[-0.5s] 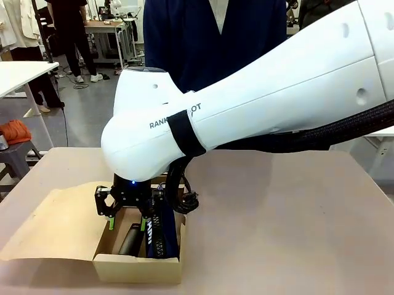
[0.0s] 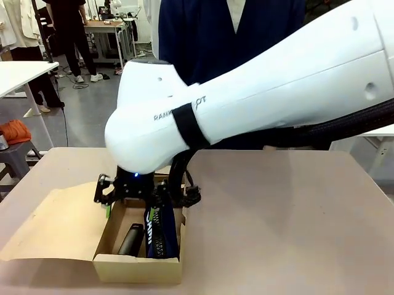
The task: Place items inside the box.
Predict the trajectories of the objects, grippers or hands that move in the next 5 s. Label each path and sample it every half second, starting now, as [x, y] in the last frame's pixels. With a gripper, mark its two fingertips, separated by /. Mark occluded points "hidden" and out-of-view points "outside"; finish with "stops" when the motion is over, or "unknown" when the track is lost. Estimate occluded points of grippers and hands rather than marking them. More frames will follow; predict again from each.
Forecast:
robot's left gripper: outside outside outside outside outside outside outside [30, 168]/[35, 157] [9, 183]/[17, 154] [16, 182]/[24, 156] outside/[8, 182]
robot's right gripper: [148, 219]/[110, 216] [228, 183]/[193, 164] [361, 188]/[351, 149] [388, 213]/[388, 171] [380, 212]/[378, 171] stops

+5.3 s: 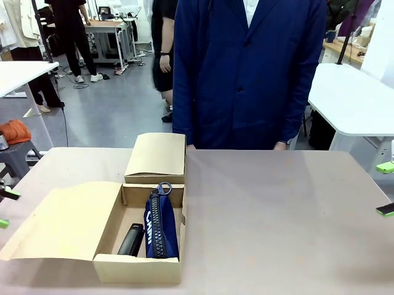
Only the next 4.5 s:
cardboard box with hinged lid: [103, 231] [103, 227] [102, 224] [124, 225] [145, 227] stops
robot's left gripper: [3, 226]/[15, 198] [32, 238]/[43, 213] [54, 200]/[58, 178] [78, 177]/[86, 149] [149, 212]/[159, 183] [161, 226]/[171, 196] [148, 202]/[156, 175] [53, 137]/[65, 129] [9, 184]/[24, 195] [7, 182]/[22, 192]

